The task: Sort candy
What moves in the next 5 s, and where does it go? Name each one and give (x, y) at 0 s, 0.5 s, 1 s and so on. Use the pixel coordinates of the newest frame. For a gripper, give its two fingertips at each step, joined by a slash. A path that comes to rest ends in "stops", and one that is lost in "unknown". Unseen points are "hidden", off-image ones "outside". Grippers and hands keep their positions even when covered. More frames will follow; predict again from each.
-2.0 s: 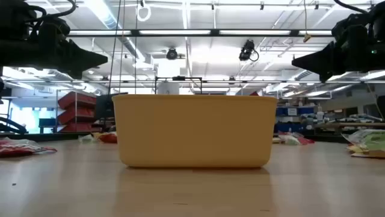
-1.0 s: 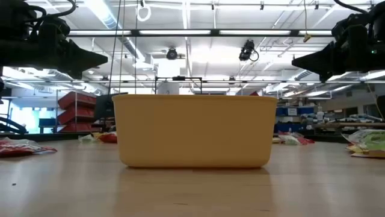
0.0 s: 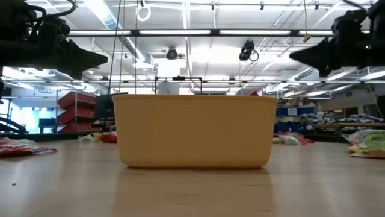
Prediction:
robot's left gripper: (107, 60)/(107, 60) (107, 46)/(107, 46) (107, 48)/(107, 48) (107, 58)/(107, 58) (107, 63)/(107, 63) (107, 62)/(107, 62) (108, 67)/(108, 66) (110, 67)/(110, 67) stops
robot's right gripper: (289, 58)/(289, 58) (283, 92)/(285, 94) (278, 105)/(285, 106) (280, 128)/(288, 127) (291, 144)/(298, 142) (278, 124)/(278, 123) (214, 105)/(215, 105) (206, 121)/(207, 121) (228, 103)/(231, 102) (283, 124)/(288, 121) (294, 134)/(300, 131)

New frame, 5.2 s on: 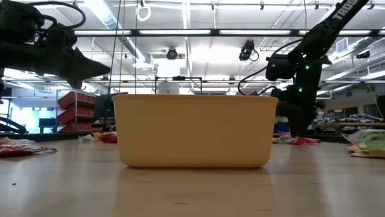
robot's right gripper: (294, 137)/(300, 135) (296, 137)/(296, 137) (277, 120)/(277, 120) (221, 101)/(221, 101) (206, 114)/(207, 114) (239, 110)/(242, 108) (253, 132)/(256, 130) (255, 135)/(258, 134) (257, 138)/(257, 138) (252, 118)/(253, 118) (258, 141)/(259, 138)

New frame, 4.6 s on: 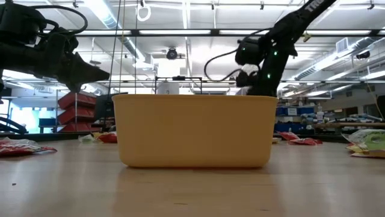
robot's right gripper: (254, 124)/(255, 123) (258, 141)/(259, 138) (253, 131)/(253, 131) (253, 119)/(253, 118) (260, 141)/(258, 134) (252, 131)/(252, 131) (247, 121)/(247, 120) (246, 135)/(251, 133) (248, 136)/(249, 135) (247, 115)/(247, 115) (247, 137)/(252, 135)

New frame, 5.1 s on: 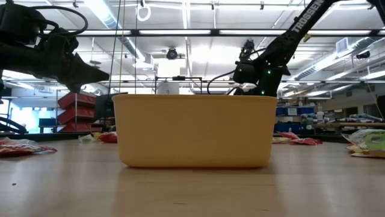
yellow and pink candy packet: hidden hidden (233, 91) (198, 61) hidden hidden hidden hidden hidden hidden hidden
yellow candy packet: (278, 140) (278, 140) (278, 140) (278, 140) (278, 140) (278, 140) (278, 140) (278, 140) (274, 134) (251, 101) (228, 66)
robot's left gripper: (108, 78)/(108, 78) (108, 81)/(108, 80) (109, 80)/(109, 80) (109, 80)/(108, 80) (108, 80)/(108, 80) (108, 81)/(107, 81) (107, 80)/(107, 80) (107, 82)/(107, 82) (107, 84)/(107, 84) (107, 85)/(107, 85) (107, 89)/(107, 89)
robot's right gripper: (247, 138)/(252, 138) (248, 133)/(249, 133) (241, 83)/(242, 84) (204, 80)/(205, 81) (203, 110)/(208, 113) (224, 83)/(227, 86) (259, 103)/(261, 103) (272, 134)/(279, 131) (274, 143)/(279, 140) (248, 101)/(249, 102) (222, 78)/(222, 79)

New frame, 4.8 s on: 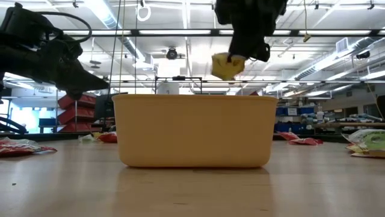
red candy packet: (288, 136) (288, 136) (288, 136) (288, 136) (288, 136) (288, 136) (288, 136) (277, 130) (251, 114) (225, 98) (210, 88)
robot's right gripper: (228, 66)/(228, 66) (208, 108)/(209, 109) (203, 103)/(210, 114) (193, 120)/(194, 120) (183, 127)/(183, 128) (235, 84)/(238, 83) (264, 117)/(271, 113) (273, 134)/(281, 128) (276, 132)/(276, 132) (241, 93)/(241, 93) (193, 89)/(193, 89)

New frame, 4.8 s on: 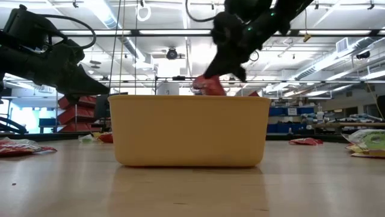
red candy packet: (306, 142) (306, 142) (306, 142) (306, 142) (306, 142) (304, 141) (287, 132) (230, 90) hidden hidden hidden
robot's left gripper: (108, 92)/(108, 92) (108, 93)/(108, 92) (108, 93)/(108, 93) (107, 97)/(107, 97) (107, 103)/(107, 103) stops
robot's right gripper: (204, 77)/(204, 77) (186, 104)/(186, 104) (194, 116)/(198, 119) (223, 95)/(228, 99) (285, 123)/(287, 122) (293, 144)/(294, 140) (276, 130)/(276, 130) (220, 71)/(220, 71) (205, 105)/(205, 105) (205, 126)/(206, 123) (212, 81)/(212, 81)

